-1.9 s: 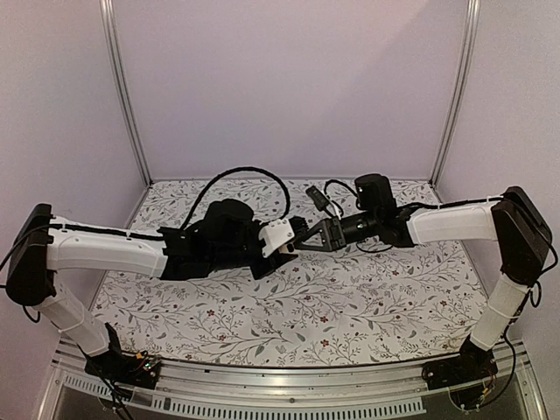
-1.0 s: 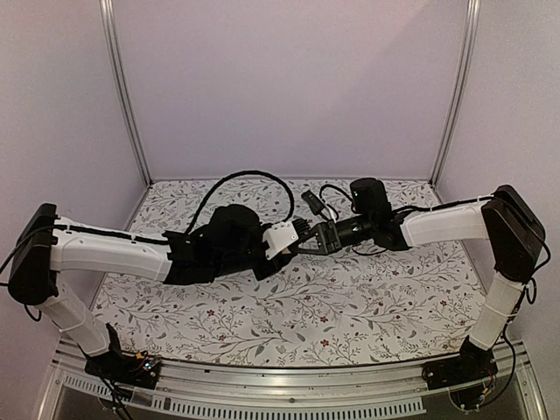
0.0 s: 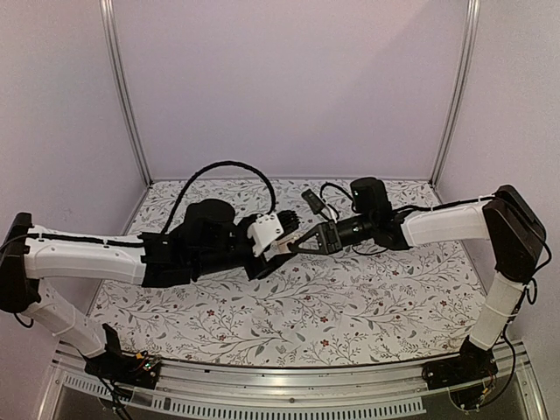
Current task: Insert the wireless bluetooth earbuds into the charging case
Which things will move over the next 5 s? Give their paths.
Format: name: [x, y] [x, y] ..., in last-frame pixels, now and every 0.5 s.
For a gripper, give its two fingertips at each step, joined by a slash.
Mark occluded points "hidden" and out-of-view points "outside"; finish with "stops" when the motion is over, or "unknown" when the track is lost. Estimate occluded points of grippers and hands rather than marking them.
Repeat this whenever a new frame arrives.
white charging case: [286, 246] [294, 238] [297, 237] [297, 243] [295, 246] [295, 246] [295, 246] [294, 247] [292, 251] [294, 252] [300, 251]
robot's left gripper: [282, 227]/[294, 253] [272, 216]/[284, 238] [280, 219]/[291, 239] [279, 210]/[291, 227] [275, 217]/[284, 237] [286, 229]/[293, 247] [284, 227]/[292, 244] [272, 215]/[282, 230] [267, 213]/[277, 229] [278, 232]/[284, 250] [268, 223]/[277, 241]
robot's right gripper: [292, 249]/[293, 249] [301, 239]/[301, 236] [300, 245]/[300, 242] [299, 252]/[299, 248] [298, 254]/[297, 250] [298, 255]/[298, 251] [297, 253]/[297, 249] [297, 261]/[296, 256] [297, 262]/[297, 256] [298, 263]/[297, 257] [304, 266]/[304, 260]

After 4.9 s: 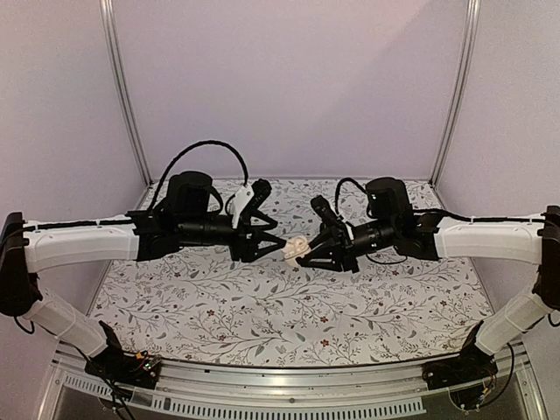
white charging case: [297, 251] [314, 249] [318, 243] [319, 243] [320, 247] [322, 251] [328, 255] stops
robot's left gripper: [276, 225]/[284, 242] [232, 213]/[244, 222] [193, 228]/[208, 227] [211, 249]/[222, 249] [242, 285]/[251, 290] [199, 249]/[211, 247] [208, 249]/[219, 246] [217, 247]/[226, 244] [216, 243]/[226, 243] [220, 248]/[232, 250] [213, 242]/[225, 244]
robot's right gripper: [301, 263]/[300, 257] [318, 263]/[317, 254] [321, 258]/[321, 249] [321, 257]/[321, 248] [322, 261]/[322, 252] [324, 265]/[324, 257] [331, 269]/[331, 261] stops

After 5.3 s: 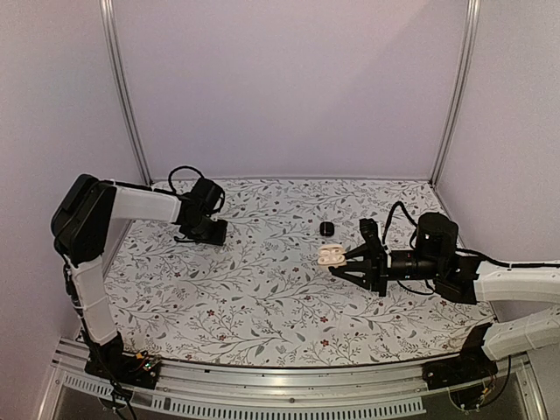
white charging case: [331, 257] [331, 257] [331, 257] [331, 257] [331, 258] [331, 258] [331, 258] [331, 258] [331, 258] [332, 254] [331, 241]
robot's left gripper: [210, 238]/[223, 239] [210, 242]/[223, 245] [219, 249]/[231, 254] [212, 254]/[223, 259] [218, 243]/[229, 248] [215, 248]/[226, 253] [217, 250]/[226, 256] [220, 252]/[226, 256] [221, 254]/[225, 256] [223, 244]/[227, 246] [237, 200]/[240, 202]
robot's right gripper: [332, 271]/[333, 263] [332, 271]/[333, 263] [333, 271]/[333, 262] [333, 270]/[333, 262] [333, 271]/[334, 263] [333, 272]/[334, 263] [333, 272]/[334, 264] [333, 272]/[334, 264] [333, 272]/[334, 264] [333, 271]/[334, 262] [333, 254]/[334, 244]

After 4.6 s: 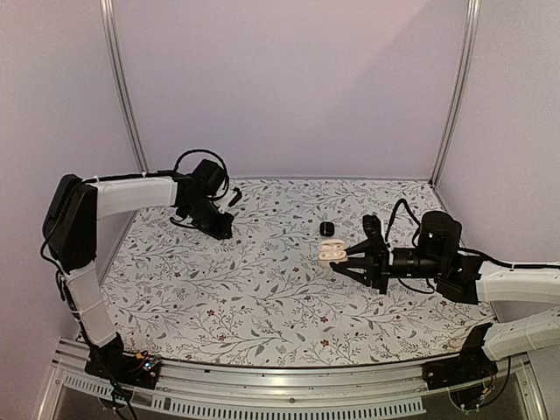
white charging case: [333, 253] [330, 237] [313, 219] [312, 216] [311, 214] [310, 212] [309, 215] [308, 216] [305, 221] [305, 218] [305, 215]
white earbud: hidden hidden [267, 171] [280, 187] [293, 202] [303, 212] [303, 208] [302, 208] [299, 203] stops
robot's left gripper: [226, 235]/[230, 237] [241, 189]/[244, 191] [264, 170]/[267, 174] [279, 183]/[282, 187] [295, 203]/[298, 208] [300, 211]/[303, 216] [299, 206]/[302, 211] [299, 206]/[302, 211] [294, 200]/[298, 204] stops
robot's right gripper: [333, 267]/[334, 258] [330, 251]/[332, 242] [314, 232]/[315, 224] [307, 229]/[309, 222] [307, 227]/[309, 220] [307, 228]/[309, 221] [306, 229]/[308, 222] [306, 230]/[308, 223] [304, 236]/[304, 228] [304, 231]/[305, 224] [304, 227]/[305, 220]

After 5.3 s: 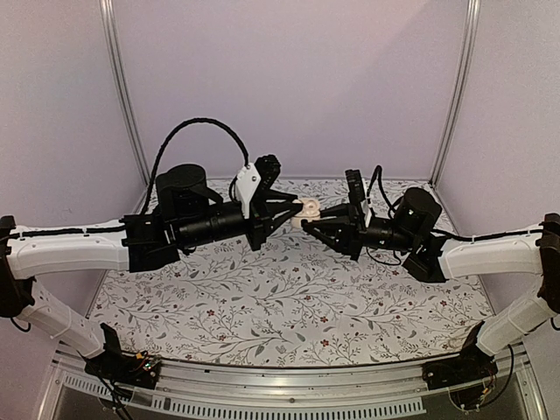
white charging case: [305, 213] [306, 208] [306, 204] [305, 213] [304, 224] [304, 229] [308, 230] [321, 227] [333, 225] [342, 229] [344, 229]
white earbud: [299, 202] [298, 203] [297, 203] [298, 212] [299, 222] [300, 228] [302, 229] [316, 225] [328, 224] [338, 228] [340, 228]
robot's left gripper: [297, 201]/[300, 205] [297, 201]/[300, 206] [294, 200]/[301, 211] [274, 192]/[291, 222] [277, 195]/[292, 223] [282, 199]/[296, 223] [283, 201]/[297, 222] [271, 191]/[286, 215] [252, 250]/[265, 263] [241, 303]/[250, 308] [255, 304]/[259, 308]
robot's right gripper: [304, 227]/[305, 220] [304, 223]/[305, 217] [305, 219]/[306, 213] [306, 223]/[307, 216] [305, 238]/[305, 230] [305, 244]/[305, 236] [306, 246]/[305, 238] [310, 239]/[310, 232] [338, 235]/[339, 228] [343, 241]/[344, 235] [346, 241]/[347, 234]

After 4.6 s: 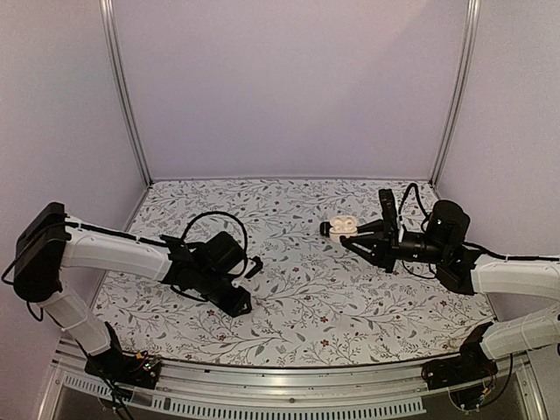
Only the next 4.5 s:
robot's left gripper: [242, 306]/[250, 311] [255, 303]/[260, 306] [266, 294]/[270, 298] [274, 284]/[283, 291] [276, 286]/[286, 294] [273, 295]/[280, 301] [265, 293]/[274, 302] [257, 292]/[265, 302] [267, 292]/[274, 300] [270, 294]/[274, 299]

